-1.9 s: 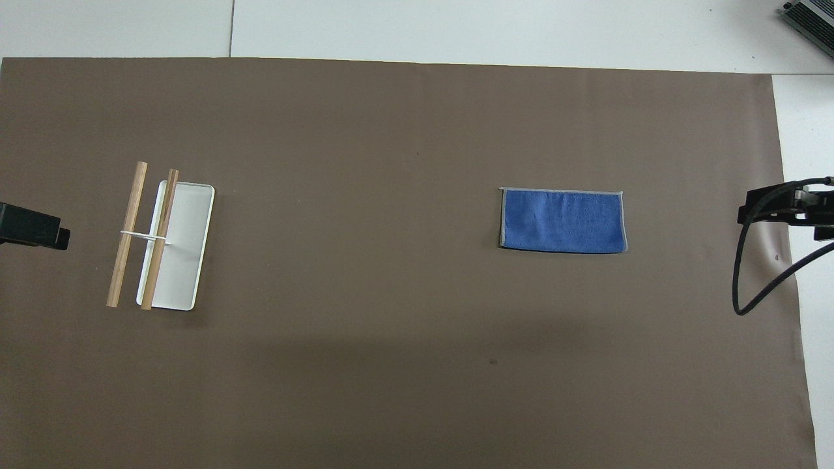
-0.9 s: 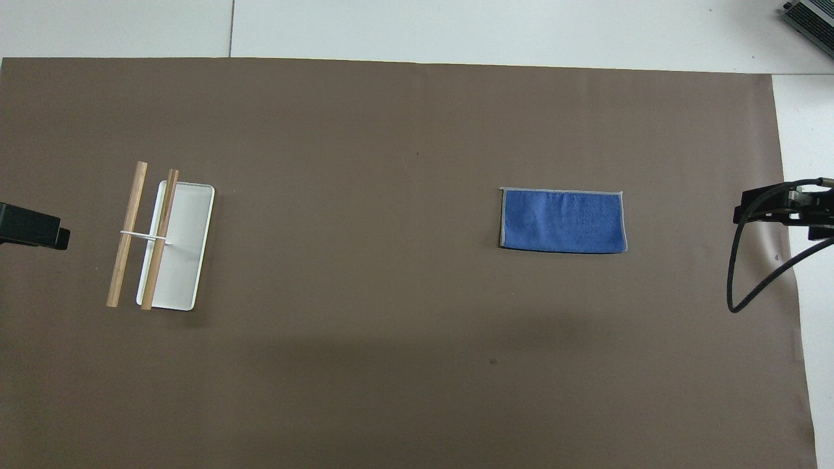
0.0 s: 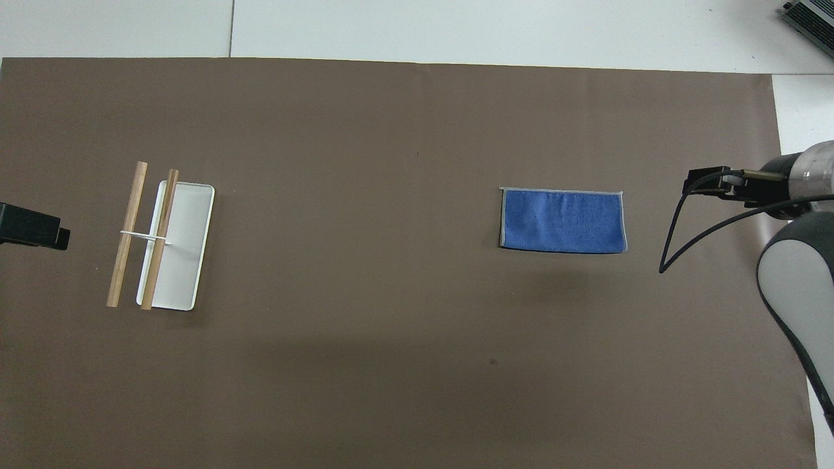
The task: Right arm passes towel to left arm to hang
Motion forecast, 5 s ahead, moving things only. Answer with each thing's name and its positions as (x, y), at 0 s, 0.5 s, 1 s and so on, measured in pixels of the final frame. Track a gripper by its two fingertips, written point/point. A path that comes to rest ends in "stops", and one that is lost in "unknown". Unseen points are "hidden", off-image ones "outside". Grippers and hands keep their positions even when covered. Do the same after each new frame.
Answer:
blue towel: (563, 220) (563, 220) (563, 220) (563, 220) (563, 220) (563, 220) (563, 220) (563, 220) (564, 218) (553, 208) (489, 189)
robot's right gripper: (746, 199)/(687, 187) (698, 172)/(647, 164) (671, 167)/(625, 162) (646, 170)/(601, 168) (638, 198)/(594, 196) (603, 201)/(559, 200) (587, 212)/(544, 211) (588, 221)/(545, 220) (571, 219)/(560, 218) (565, 207)/(563, 207) (503, 188)/(501, 187)

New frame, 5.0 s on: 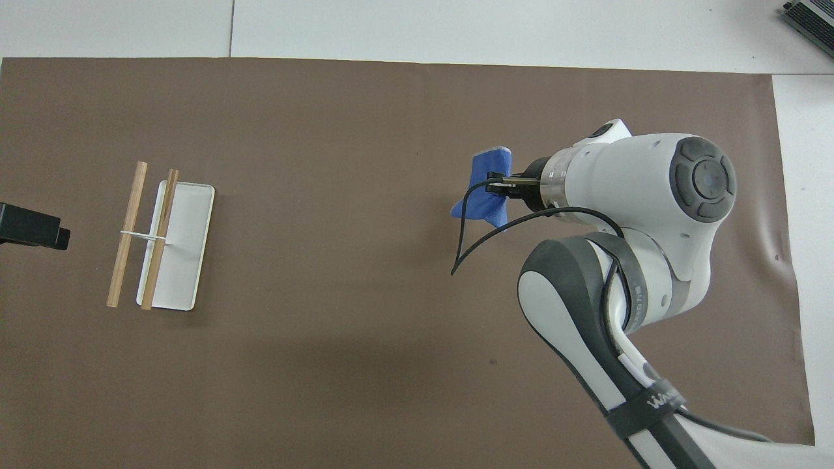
blue towel: (485, 188) (426, 186) (359, 208) (361, 225) (362, 233) stops
robot's left gripper: (59, 239)/outside (51, 248)/outside (32, 271)/outside (111, 246)/(43, 282) (232, 221)/(196, 289) (311, 240)/(299, 315) (325, 230)/(329, 302) (332, 219)/(346, 282) (335, 210)/(354, 265) (342, 217)/(347, 231) (344, 222)/(345, 224)
robot's right gripper: (498, 187)/(495, 187) (444, 185)/(442, 184) (380, 208)/(377, 207) (379, 231)/(377, 230) stops

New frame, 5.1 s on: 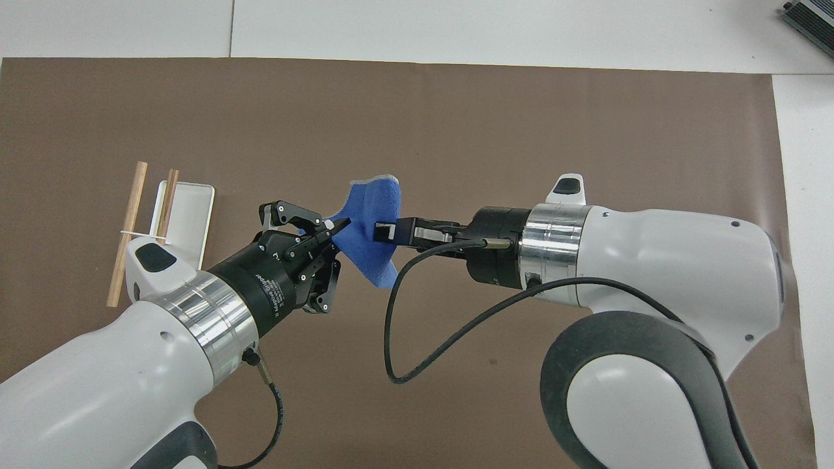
blue towel: (366, 231) (365, 236) (351, 242) (323, 231) (260, 217) (208, 210) (176, 216) (156, 218) (139, 217) (134, 220) (136, 225)
robot's left gripper: (344, 222)/(345, 224) (345, 222)/(345, 224) (344, 222)/(345, 223) (296, 197)/(297, 199) (227, 182)/(228, 184) (174, 180)/(175, 181) (145, 190)/(147, 191) (119, 193)/(120, 194) (91, 191)/(93, 192) (80, 196)/(81, 197) (65, 212)/(67, 213)
robot's right gripper: (380, 231)/(378, 231) (390, 229)/(373, 225) (463, 198)/(420, 186) (583, 183)/(532, 179) (641, 194)/(579, 189) (749, 199)/(675, 186) outside/(765, 205) outside/(758, 221) (828, 236)/(750, 223) (818, 236)/(743, 224) (825, 237)/(750, 224)

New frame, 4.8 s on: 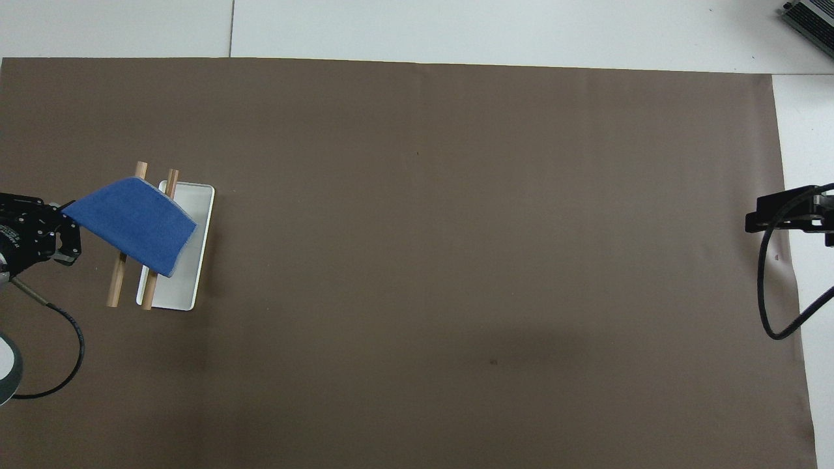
blue towel: (134, 224) (139, 225) (150, 223) (159, 221) stops
robot's left gripper: (70, 205)/(71, 206) (73, 219)/(77, 221) (61, 219)/(93, 240) (3, 208)/(50, 246) (31, 172)/(65, 228) (85, 129)/(98, 196) (115, 118)/(96, 183) (131, 150)/(74, 188) (92, 191)/(15, 201) (75, 243)/outside (74, 246)/outside

